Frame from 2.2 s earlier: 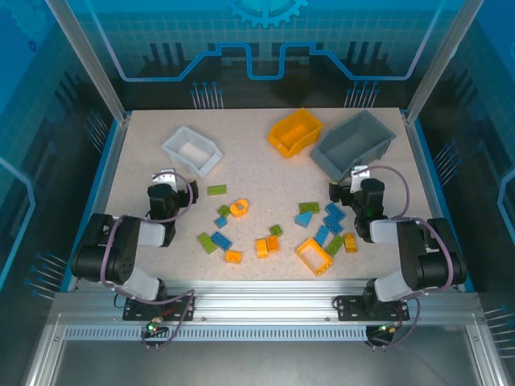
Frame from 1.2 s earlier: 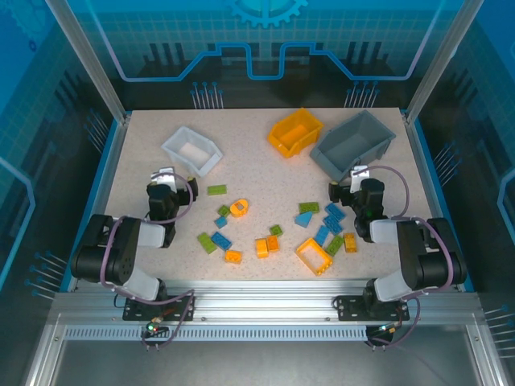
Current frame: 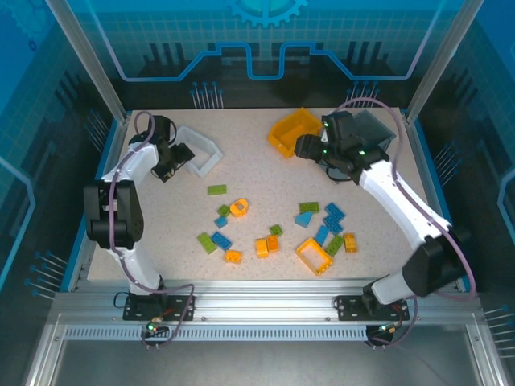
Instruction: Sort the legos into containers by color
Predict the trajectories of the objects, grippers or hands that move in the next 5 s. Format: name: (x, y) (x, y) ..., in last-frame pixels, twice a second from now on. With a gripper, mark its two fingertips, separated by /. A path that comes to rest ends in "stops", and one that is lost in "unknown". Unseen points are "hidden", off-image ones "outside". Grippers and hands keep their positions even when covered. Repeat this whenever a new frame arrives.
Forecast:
white bin: (192, 151) (192, 152) (202, 155) (213, 166) (223, 180) (224, 158) (223, 161) stops
orange bin: (295, 133) (295, 133) (295, 133) (288, 137) (280, 143) (271, 158) (268, 159) (264, 159) stops
large gray bin: (352, 146) (352, 146) (352, 146) (352, 146) (352, 146) (352, 146) (352, 146) (352, 146) (352, 146) (341, 147) (316, 150)
flat green lego: (216, 190) (216, 190) (216, 190) (219, 198) (222, 209) (222, 209) (222, 209) (222, 209) hidden hidden hidden
robot's left gripper: (171, 174)/(188, 160) (178, 168)/(187, 162) (185, 162)/(188, 160) (199, 168)/(201, 167) (205, 185)/(208, 184) (206, 164)/(209, 163) (205, 168)/(209, 167) (195, 152)/(213, 148) (239, 183)/(259, 184) (242, 192)/(261, 193) (241, 195)/(260, 196)
robot's right gripper: (300, 146)/(320, 152) (287, 137)/(298, 142) (291, 138)/(302, 145) (296, 144)/(301, 147) (292, 154)/(295, 154) (287, 166)/(289, 166) (277, 166)/(282, 166) (293, 154)/(310, 157) (352, 149)/(368, 162) (354, 158)/(357, 159) (330, 156)/(334, 156)

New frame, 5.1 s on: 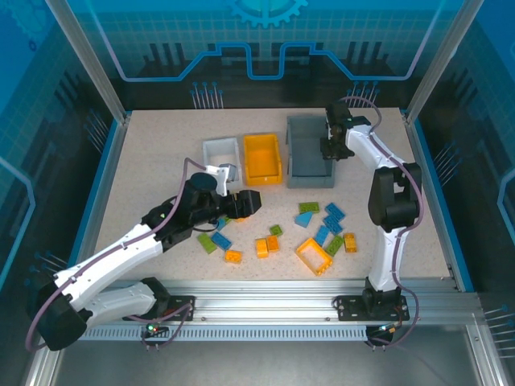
orange window frame lego: (314, 257) (314, 257) (314, 257) (314, 257) (310, 245) (317, 171) (317, 156) hidden hidden hidden (315, 158)
robot's left gripper: (242, 197)/(261, 197) (255, 221)/(274, 224) (250, 253)/(267, 257) (248, 253)/(265, 256) (249, 253)/(266, 256) (258, 212)/(278, 212) (259, 186)/(279, 183) (257, 192)/(276, 190) (220, 234)/(241, 227) (219, 250)/(236, 236) (221, 247)/(229, 240)
robot's right gripper: (328, 155)/(335, 155) (323, 163)/(341, 162) (301, 253)/(315, 248) (304, 263)/(311, 259) (301, 251)/(301, 251) (312, 164)/(312, 164) (307, 145)/(307, 145) (305, 140)/(314, 141) (279, 188)/(295, 184) (261, 243)/(277, 233) (261, 242)/(277, 233)

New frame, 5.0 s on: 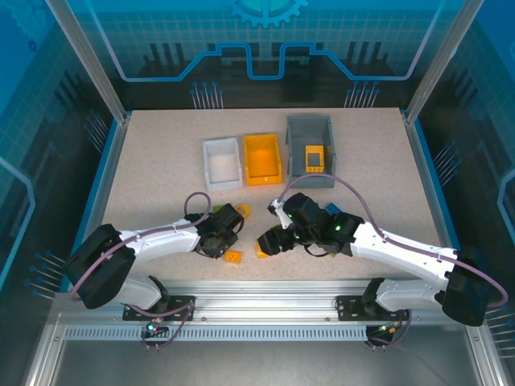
robot's left gripper: (220, 247)/(229, 240) (230, 209)/(238, 204) (220, 164)/(228, 161) (216, 167)/(229, 163) (223, 170)/(239, 167) (232, 224)/(248, 224) (221, 205)/(238, 204) (221, 210)/(239, 209) (231, 211)/(248, 211) (235, 212)/(252, 212) (237, 212)/(254, 212)
robot's right gripper: (261, 242)/(277, 233) (264, 223)/(280, 215) (252, 185)/(270, 181) (254, 188)/(272, 186) (271, 201)/(289, 200) (299, 217)/(320, 219) (295, 214)/(318, 220) (302, 201)/(323, 209) (304, 198)/(319, 212) (307, 201)/(316, 216) (312, 206)/(316, 213)

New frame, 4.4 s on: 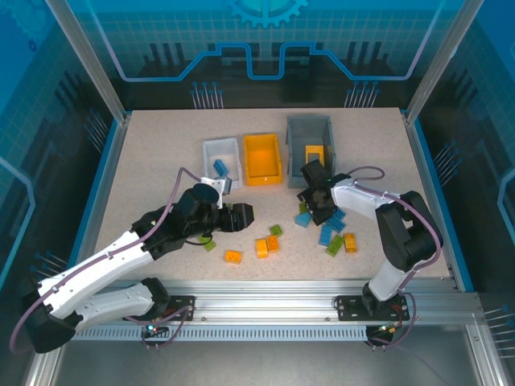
long green lego brick: (309, 207) (310, 209) (298, 199) (276, 182) (254, 165) stops
robot's left gripper: (235, 212)/(252, 212) (236, 212)/(254, 212) (233, 208)/(250, 207) (221, 206)/(239, 204) (216, 217)/(234, 215) (204, 231)/(222, 227) (206, 228)/(226, 230) (215, 222)/(228, 224) (217, 224)/(231, 225) (217, 233)/(234, 236) (221, 233)/(229, 234)
robot's right gripper: (305, 202)/(315, 217) (311, 206)/(315, 214) (293, 182)/(300, 187) (257, 160)/(264, 161) (251, 157)/(268, 157) (243, 191)/(263, 185) (253, 228)/(272, 221) (253, 228)/(272, 222) (255, 229)/(273, 223) (258, 228)/(277, 224) (262, 231)/(281, 228)

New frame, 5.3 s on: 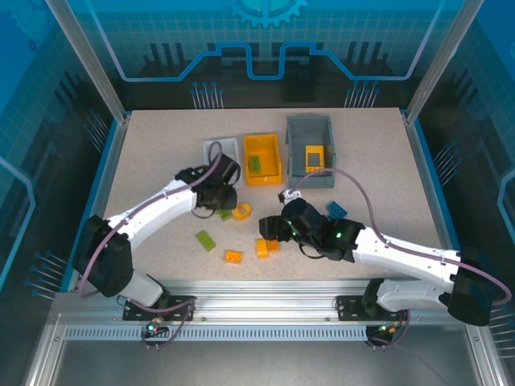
round orange lego: (241, 211) (241, 211) (241, 211) (241, 211) (241, 211) (241, 211) (278, 187) (305, 162) (310, 161) hidden (310, 161)
robot's left gripper: (222, 202)/(230, 203) (220, 167)/(228, 167) (213, 169)/(228, 167) (208, 190)/(224, 189) (199, 205)/(214, 204) (202, 210)/(215, 209) (222, 215)/(235, 214) (254, 214)/(266, 217) (253, 213)/(266, 215) (214, 228)/(232, 224) (194, 251)/(213, 240)
robot's right gripper: (263, 222)/(282, 218) (259, 194)/(278, 193) (262, 197)/(282, 197) (241, 206)/(262, 216) (239, 201)/(253, 217) (241, 206)/(248, 214) (274, 183)/(282, 189) (306, 150)/(316, 153) (307, 149)/(323, 152) (299, 136)/(319, 138) (254, 225)/(273, 214)

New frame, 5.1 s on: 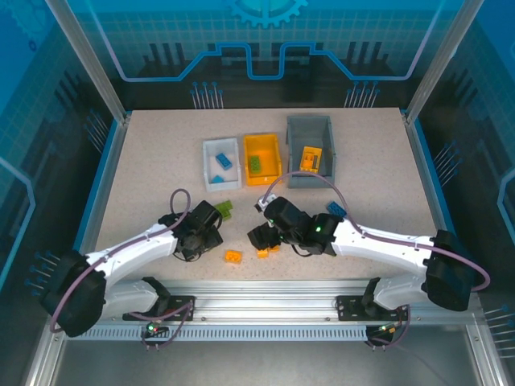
robot's left gripper: (195, 250)/(214, 241) (203, 246)/(210, 242) (241, 179)/(249, 178) (262, 161)/(270, 160) (260, 168)/(273, 166) (261, 164)/(276, 162) (290, 218)/(313, 222) (292, 225)/(313, 230) (299, 225)/(311, 227) (258, 184)/(270, 184) (215, 165)/(226, 164)
robot's right gripper: (253, 232)/(272, 220) (255, 233)/(273, 223) (278, 205)/(298, 203) (283, 195)/(303, 195) (284, 198)/(303, 198) (302, 203)/(323, 205) (323, 213)/(347, 217) (331, 220)/(355, 225) (330, 223)/(353, 227) (315, 222)/(337, 224) (285, 220)/(306, 218)

